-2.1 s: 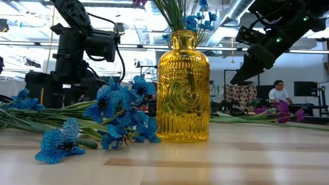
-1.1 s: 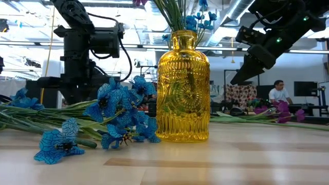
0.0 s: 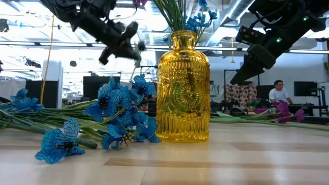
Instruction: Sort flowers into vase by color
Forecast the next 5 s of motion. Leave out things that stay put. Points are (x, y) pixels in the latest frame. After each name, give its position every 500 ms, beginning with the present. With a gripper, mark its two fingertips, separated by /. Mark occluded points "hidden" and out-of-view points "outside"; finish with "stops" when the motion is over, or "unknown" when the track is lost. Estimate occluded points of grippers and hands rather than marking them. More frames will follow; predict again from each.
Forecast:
black tulip: (135, 66) (145, 39) (152, 26) (158, 29) (159, 29) (161, 29) (163, 34) (165, 39) (166, 45) (167, 51) (168, 53)
robot's left gripper: (138, 58)/(138, 58) (146, 31)/(146, 31) (149, 11)/(149, 11) (155, 17)/(155, 17) (156, 15)/(156, 15) (158, 13)/(158, 13) (161, 13)/(161, 13) (163, 19)/(163, 19) (166, 35)/(166, 35) (164, 49)/(166, 47) (154, 47)/(157, 44)

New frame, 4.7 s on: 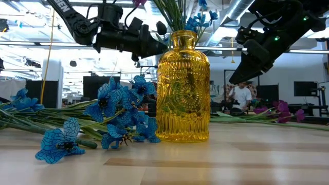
black tulip: (254, 122) (254, 122) (254, 122) (254, 122) (254, 121) (253, 111) (234, 80) (216, 52) (202, 49) (197, 43) (194, 38)
robot's left gripper: (162, 51)/(166, 47) (143, 49)/(146, 46) (124, 57)/(125, 54) (124, 59)/(125, 55) (124, 59)/(125, 55) (124, 59)/(125, 55) (124, 59)/(125, 55) (124, 59)/(125, 55) (123, 59)/(126, 55) (126, 56)/(129, 51) (125, 56)/(128, 52)
robot's right gripper: (230, 82)/(233, 83) (229, 82)/(233, 83) (227, 79)/(233, 85) (239, 112)/(247, 114) (237, 125)/(244, 125) (235, 112)/(236, 113) (219, 71)/(220, 71) (213, 40)/(214, 41) (202, 34)/(202, 34) (187, 37)/(188, 37) (184, 25)/(184, 26)

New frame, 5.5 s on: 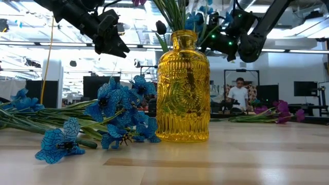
black tulip: (191, 35) (190, 30) (190, 29) (190, 30) (191, 33) (192, 36) (191, 39) (190, 43) (189, 46) (189, 49) (190, 51)
robot's left gripper: (125, 56)/(128, 52) (125, 56)/(128, 52) (125, 56)/(128, 52) (123, 57)/(126, 55) (119, 60)/(123, 59) (120, 60)/(123, 59) (120, 60)/(123, 59) (120, 60)/(123, 59) (118, 62)/(122, 60) stops
robot's right gripper: (180, 28)/(180, 29) (179, 26)/(179, 27) (177, 29)/(177, 29) (177, 27)/(178, 27) (177, 27)/(178, 28) (173, 31)/(174, 31) (169, 40)/(169, 41) (166, 48)/(167, 48) (165, 53)/(168, 55) (173, 53)/(177, 56) (181, 45)/(186, 48)

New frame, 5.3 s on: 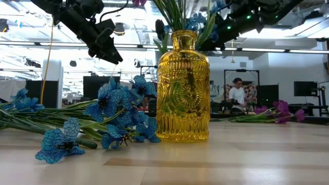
blue flower bunch: (85, 117) (85, 117) (85, 117) (85, 117) (85, 117) (85, 117) (85, 118) (85, 118) (87, 102) (90, 82) (92, 62)
blue flower bunch: (28, 125) (28, 125) (28, 125) (28, 125) (28, 125) (28, 125) (28, 125) (29, 126) (31, 123) (32, 119) (33, 114)
robot's left gripper: (118, 63)/(121, 61) (118, 54)/(121, 50) (113, 46)/(110, 35) (95, 63)/(87, 48) (67, 101)/(52, 89) (55, 127)/(35, 120) (54, 130)/(37, 125) (52, 130)/(35, 126) (48, 129)/(45, 128) (61, 107)/(61, 107) (78, 74)/(78, 73)
robot's right gripper: (190, 46)/(195, 49) (207, 52)/(212, 53) (209, 61)/(213, 62) (207, 59)/(211, 60) stops

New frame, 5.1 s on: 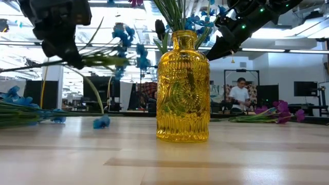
blue flower bunch: (93, 58) (100, 40) (107, 23) (125, 16) (147, 11) (168, 17) (177, 25) (180, 31) (182, 34) (185, 38) (181, 39)
robot's left gripper: (81, 68)/(81, 67) (92, 44)/(92, 43) (102, 26)/(102, 26) (126, 18)/(127, 17) (148, 8)/(148, 7) (175, 16)/(176, 16) (182, 26)/(183, 26) (185, 37)/(185, 37) (187, 51)/(187, 51) (186, 56)/(188, 52) (185, 58)/(188, 52)

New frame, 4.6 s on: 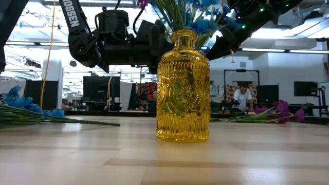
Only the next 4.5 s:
blue flower bunch: (185, 39) (181, 40) (176, 42) (173, 44) stops
robot's left gripper: (185, 56)/(188, 52) (184, 62)/(188, 56) (164, 63)/(167, 59) (139, 58)/(140, 56) (129, 55)/(130, 54) (129, 55)/(129, 55) (128, 57)/(127, 57) (126, 60)/(125, 60) (124, 61)/(123, 62) (123, 62)/(122, 63)
robot's right gripper: (206, 58)/(209, 59) (207, 59)/(210, 61) (209, 56)/(212, 58) (218, 53)/(222, 57) (228, 61)/(239, 66) (235, 83)/(252, 85) (224, 108)/(238, 109) (227, 113)/(239, 114) (234, 113)/(244, 114) (239, 116)/(250, 117)

